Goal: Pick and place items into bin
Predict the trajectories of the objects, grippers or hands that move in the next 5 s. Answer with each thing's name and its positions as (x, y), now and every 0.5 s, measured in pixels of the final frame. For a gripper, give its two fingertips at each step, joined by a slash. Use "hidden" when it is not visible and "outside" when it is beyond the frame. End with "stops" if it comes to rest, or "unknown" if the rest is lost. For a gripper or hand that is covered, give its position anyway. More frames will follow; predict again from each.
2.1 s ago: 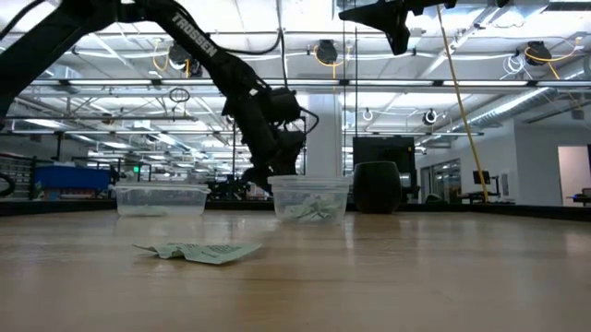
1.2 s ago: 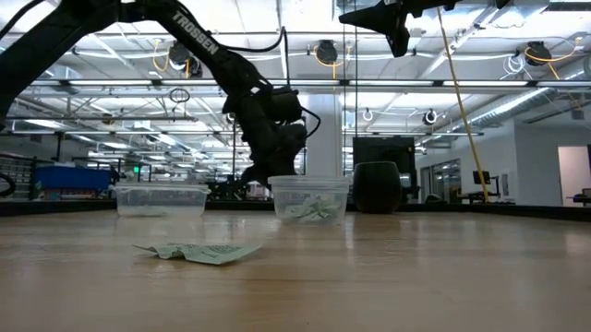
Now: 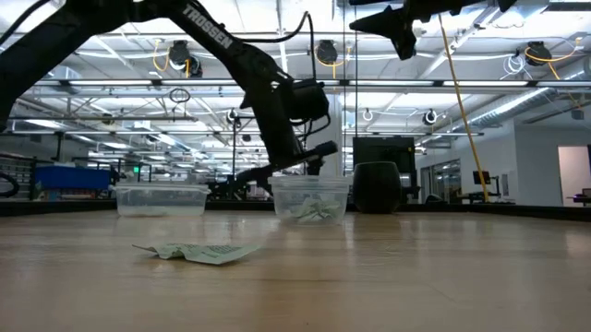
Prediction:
small pale green wrapper: (297, 211) (297, 211) (297, 211) (286, 188) (232, 145) (165, 175) (144, 199) stops
robot's left gripper: (290, 214)/(317, 206) (287, 223)/(310, 219) (292, 227)/(300, 226) (295, 202)/(298, 201) (221, 142)/(224, 142) (149, 153)/(151, 153) (147, 168)/(155, 169) (219, 131)/(231, 124) (282, 70)/(299, 27) (282, 21)/outside (278, 30)/outside
robot's right gripper: (348, 5)/(349, 26) (358, 15)/(359, 35) (359, 17)/(359, 37) (358, 16)/(359, 36) (357, 13)/(358, 33) (356, 15)/(357, 34) (366, 23)/(366, 43) (489, 6)/(457, 51) outside/(483, 34) (582, 10)/(573, 70) outside

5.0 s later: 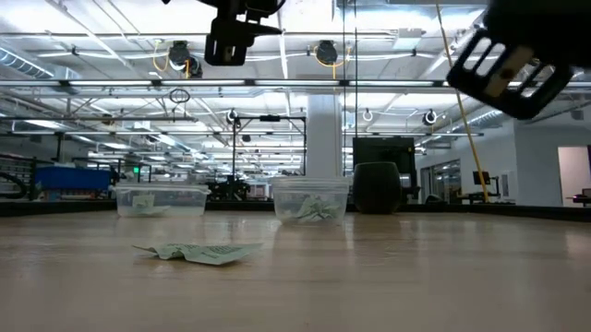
crumpled pale green wrapper: hidden hidden (588, 279) (479, 221) (369, 162) (325, 144) (298, 137) (302, 148) (297, 144) (302, 151) (300, 149)
robot's left gripper: (279, 29)/outside (278, 34)/outside (279, 37)/outside (279, 37)/outside (278, 35)/outside (283, 28)/outside (285, 27)/outside (281, 17)/outside stops
robot's right gripper: outside outside/(549, 208) outside outside/(575, 305) (362, 168)/(360, 168) (307, 142)/(308, 143) (290, 131)/(296, 137) (293, 134)/(302, 143) (290, 128)/(306, 148) (289, 127)/(313, 155) (287, 125)/(319, 163)

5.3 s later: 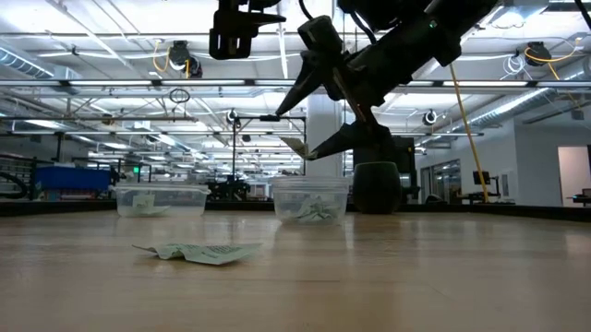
crumpled pale green wrapper: (298, 148) (313, 164) (305, 157) (319, 181) (302, 171) (268, 187) (249, 196) (253, 194) stops
round clear plastic container: (310, 199) (310, 199) (310, 199) (309, 192) (305, 199) (265, 184) (255, 186) stops
robot's left gripper: (282, 17)/outside (283, 17)/outside (283, 17)/outside (283, 16)/outside (284, 15)/outside (284, 14)/outside (283, 16)/outside outside (230, 15)/outside (231, 17)/outside (233, 23)/outside
robot's right gripper: (282, 117)/(312, 156) (286, 125)/(326, 170) (281, 116)/(319, 164) (296, 137)/(338, 184) (286, 111)/(323, 162) (292, 88)/(325, 138) (300, 86)/(331, 132) (283, 46)/(302, 98) (279, 18)/(293, 70) (276, 13)/(296, 62) (257, 72)/(283, 97)

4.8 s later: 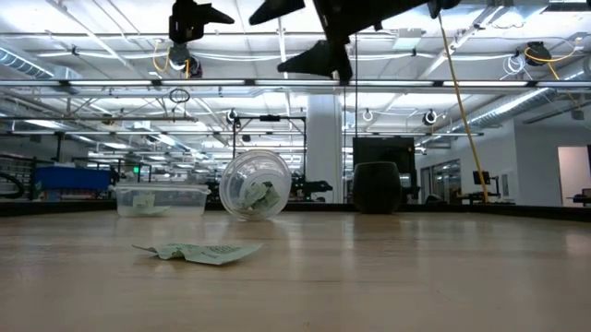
crumpled pale green wrapper: (256, 194) (256, 194) (256, 194) (256, 194) (255, 193) (250, 192) (237, 189) (224, 185) (216, 185) (211, 185) (211, 185)
round clear plastic container: (256, 185) (256, 185) (256, 185) (256, 185) (255, 185) (252, 184) (245, 189) (231, 199) (227, 199) stops
robot's right gripper: (255, 27)/(282, 69) (274, 116)/(291, 115) (273, 151)/(290, 145) (270, 159)/(286, 154) (268, 166)/(284, 164) (270, 165)/(279, 166) (271, 174)/(277, 178) (261, 167)/(268, 174) (260, 117)/(272, 132) (307, 101)/(316, 115) (261, 51)/(272, 84)

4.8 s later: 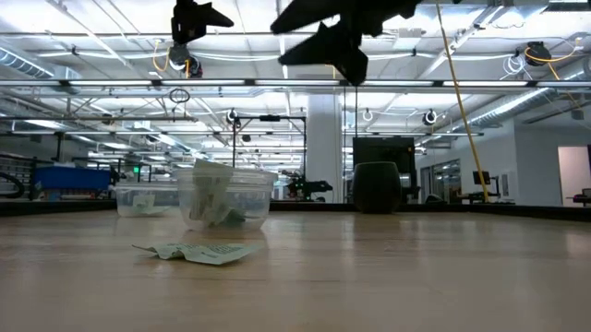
flat printed green wrapper: (199, 253) (199, 253) (201, 251) (206, 234) (210, 195) (211, 153) (217, 158) (228, 205) stops
robot's left gripper: (232, 24)/outside (229, 26)/outside (222, 21)/outside (223, 19)/outside (225, 22)/outside (225, 22)/outside (224, 22)/outside (224, 24)/outside outside (137, 5)/outside (132, 15)/outside
robot's right gripper: (276, 36)/(283, 62) (213, 100)/(234, 139) (218, 232)/(240, 227) (247, 269)/(260, 256) (257, 268)/(259, 266) (225, 121)/(225, 121) (242, 149)/(245, 150) (227, 97)/(247, 113) outside/(316, 4) outside/(394, 22) (448, 11)/(440, 36)

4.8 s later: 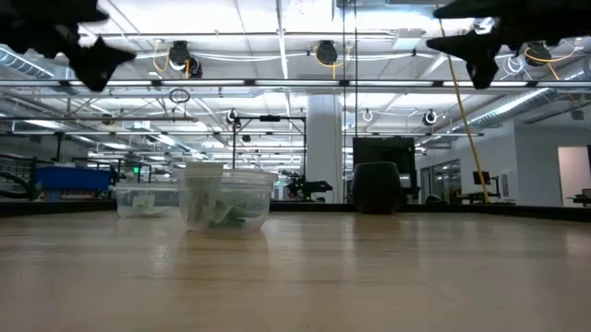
robot's left gripper: (134, 60)/(107, 22) (129, 25)/outside (139, 50)/(127, 24) stops
robot's right gripper: (430, 12)/(425, 37) (462, 25)/(451, 46) (472, 94)/(462, 111) stops

